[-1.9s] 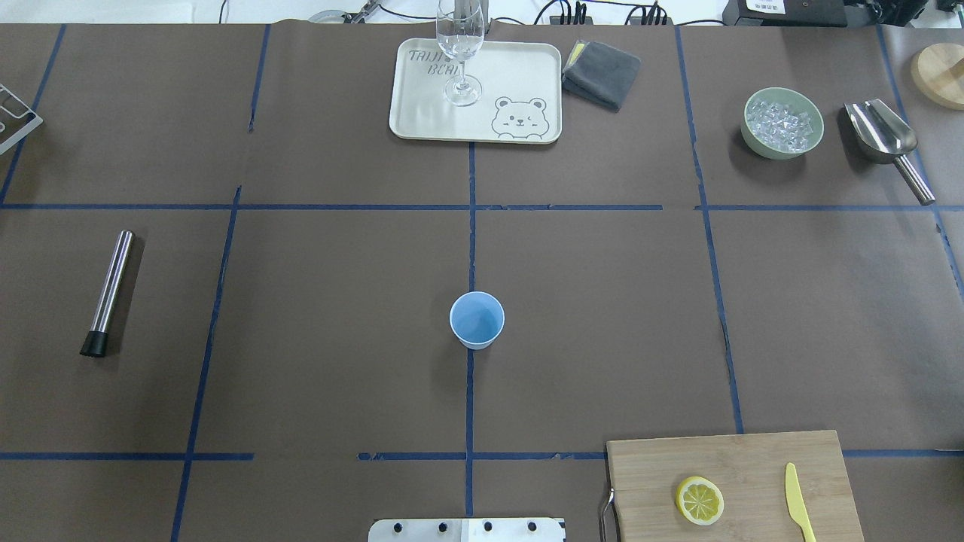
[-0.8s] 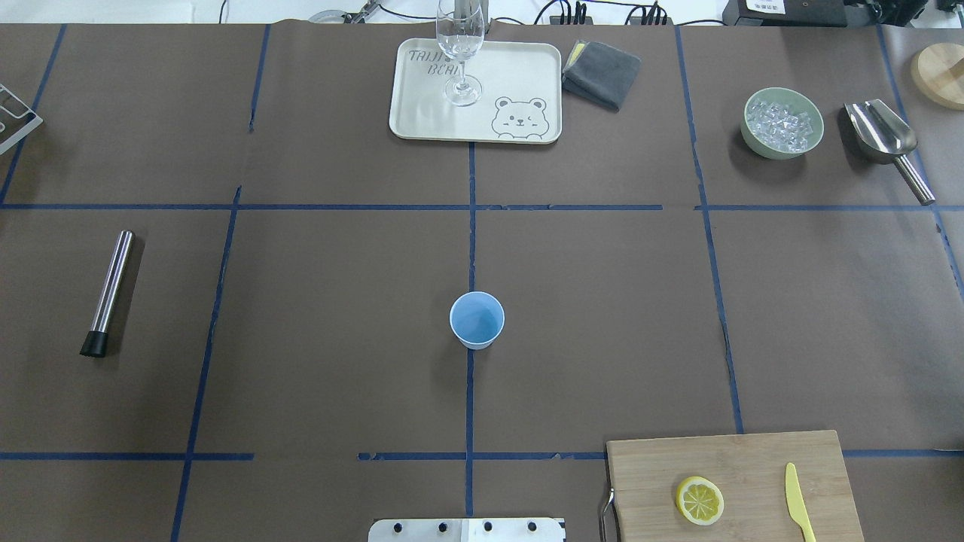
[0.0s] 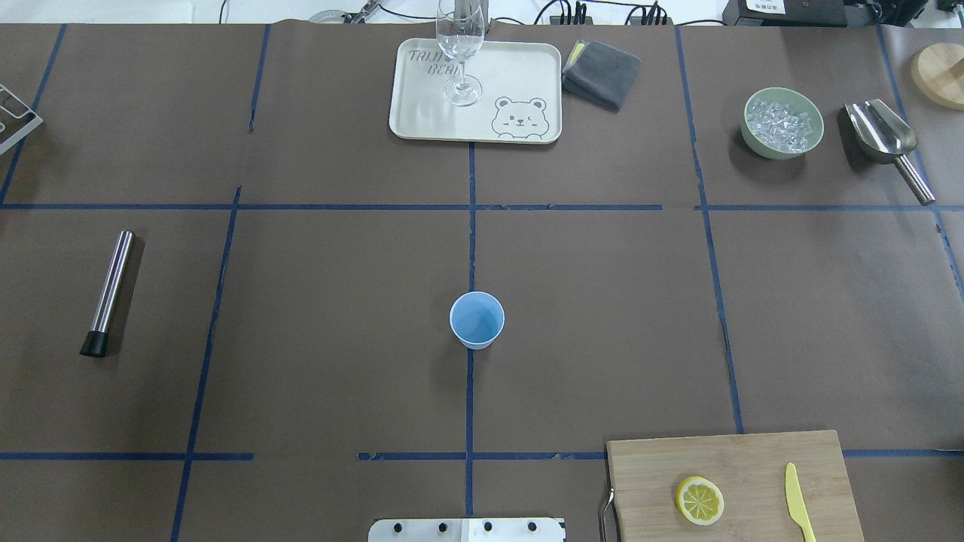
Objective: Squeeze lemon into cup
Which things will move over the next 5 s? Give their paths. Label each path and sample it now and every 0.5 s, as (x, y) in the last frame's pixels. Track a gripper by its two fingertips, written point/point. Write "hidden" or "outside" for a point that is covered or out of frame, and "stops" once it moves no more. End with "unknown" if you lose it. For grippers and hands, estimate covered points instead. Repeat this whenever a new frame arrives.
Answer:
robot's right gripper: outside (897, 257)/(953, 251) (787, 306)/(847, 301) (723, 386)/(784, 377) (681, 470)/(742, 456) (670, 497)/(732, 485) (671, 498)/(733, 488) (674, 499)/(733, 489) (677, 502)/(729, 494) (681, 503)/(723, 496) (680, 505)/(721, 498)

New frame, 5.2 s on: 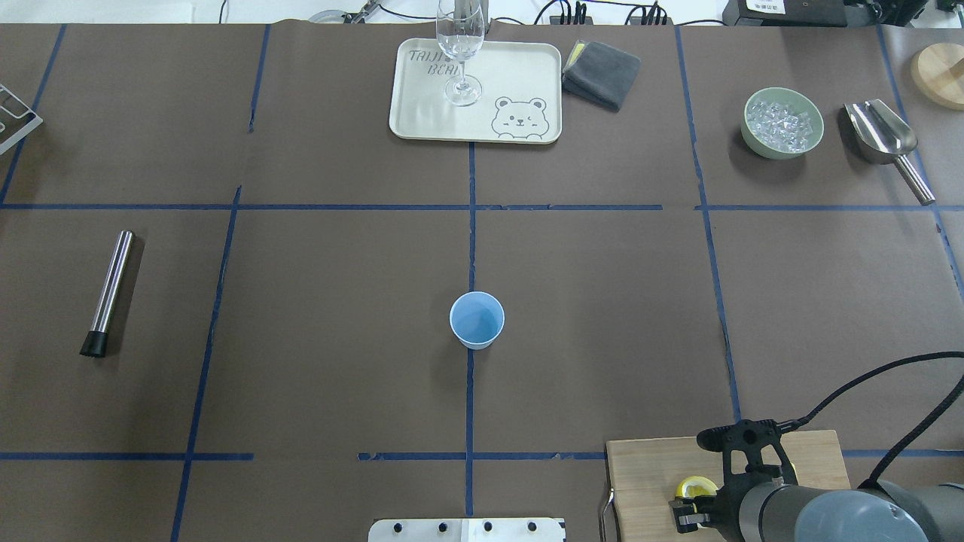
lemon slice: (700, 501) (698, 499) (695, 496) (674, 476) (622, 417) (560, 346) (487, 298) (481, 303) (477, 312) (477, 320) (477, 327)
robot's right gripper: (680, 505)/(719, 499) (682, 504)/(712, 499) (678, 501)/(710, 496) (662, 480)/(694, 476) (611, 424)/(643, 423) (545, 341)/(579, 345) (475, 291)/(510, 298) (469, 295)/(505, 304) (464, 303)/(505, 312) (461, 302)/(509, 313) (553, 272)/(614, 287)

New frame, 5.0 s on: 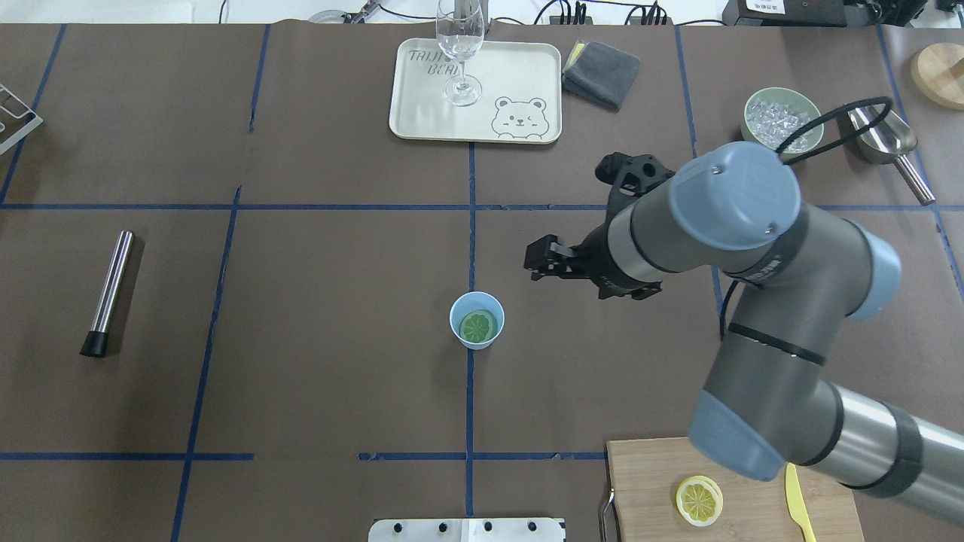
steel muddler with black tip: (108, 294) (108, 294) (108, 294) (108, 292) (108, 289) (134, 276) (247, 244) (366, 223) (446, 214) (461, 251) (469, 261)
robot's left gripper: outside outside/(33, 227) (61, 243)/(111, 248) (92, 252)/(141, 259) (113, 256)/(134, 259) (141, 238)/(156, 240) (268, 199)/(282, 205) (396, 151)/(411, 162) (447, 170)/(465, 182) (456, 211)/(475, 222) (468, 217)/(487, 229)
robot's right gripper: (541, 274)/(602, 290) (662, 251)/(722, 259) (680, 250)/(740, 256) (680, 250)/(740, 256) (679, 250)/(739, 257) (679, 249)/(739, 256) (687, 253)/(748, 260) (699, 258)/(759, 265) (705, 252)/(765, 260) stops

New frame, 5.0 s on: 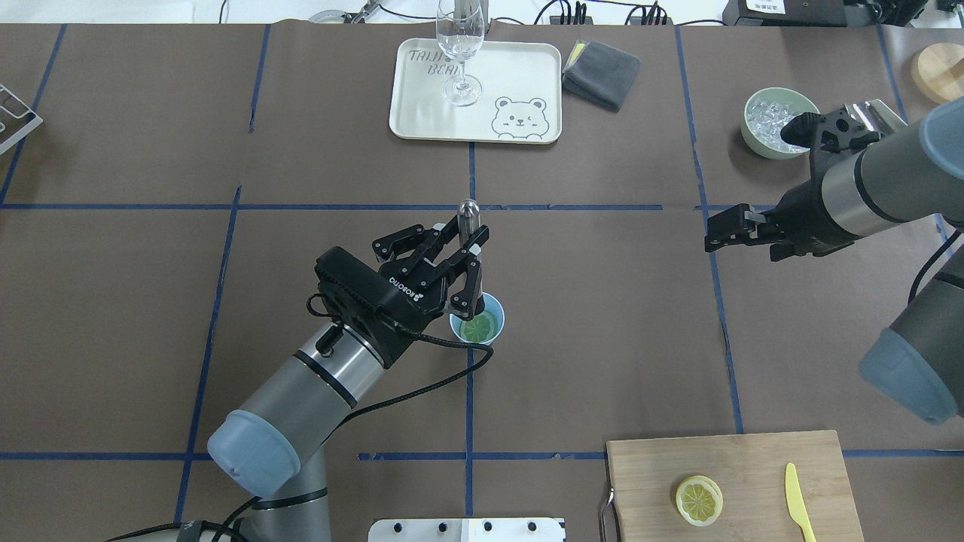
steel muddler with black tip: (468, 260) (477, 267) (478, 275) (479, 282) (480, 285) (490, 264) (417, 235) (320, 204) (222, 172) (142, 205) (75, 257)
robot's left gripper: (467, 217)/(486, 228) (475, 225)/(493, 236) (480, 236)/(497, 247) (478, 246)/(495, 258) (479, 248)/(496, 259) (490, 224)/(509, 237) (463, 126)/(486, 139) (399, 100)/(418, 112) (256, 116)/(272, 124) (124, 173)/(141, 175) (83, 222)/(101, 223)
robot's right gripper: (709, 247)/(769, 255) (709, 245)/(770, 253) (710, 242)/(770, 251) (709, 239)/(769, 248) (710, 236)/(771, 246) (713, 232)/(773, 242) (716, 230)/(776, 240) (718, 227)/(778, 237) (728, 219)/(789, 229) (735, 218)/(795, 229) (738, 220)/(798, 231)

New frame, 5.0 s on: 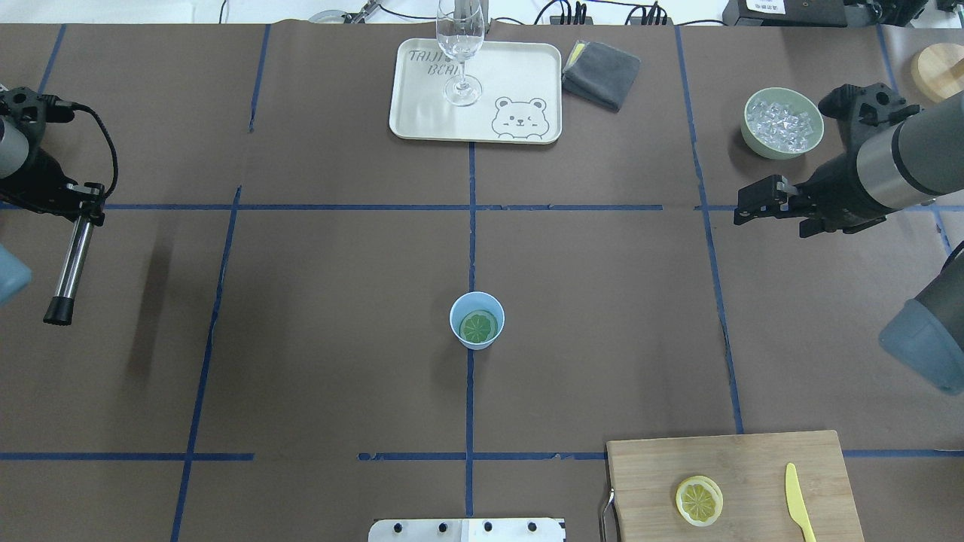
steel muddler with black tip: (75, 256) (86, 267) (102, 278) (117, 289) (118, 291) stops
robot's left gripper: (84, 220)/(102, 221) (107, 238)/(125, 240) (120, 251)/(138, 253) (124, 256)/(141, 257) (126, 258)/(143, 259) (126, 258)/(143, 259) (114, 254)/(155, 258) (94, 211)/(135, 219) outside outside outside
robot's right gripper: (738, 220)/(798, 231) (737, 220)/(797, 231) (736, 221)/(796, 232) (735, 220)/(795, 231) (735, 219)/(795, 231) (734, 219)/(794, 231) (734, 219)/(794, 231) (752, 205)/(812, 216) (872, 168)/(929, 171) outside outside

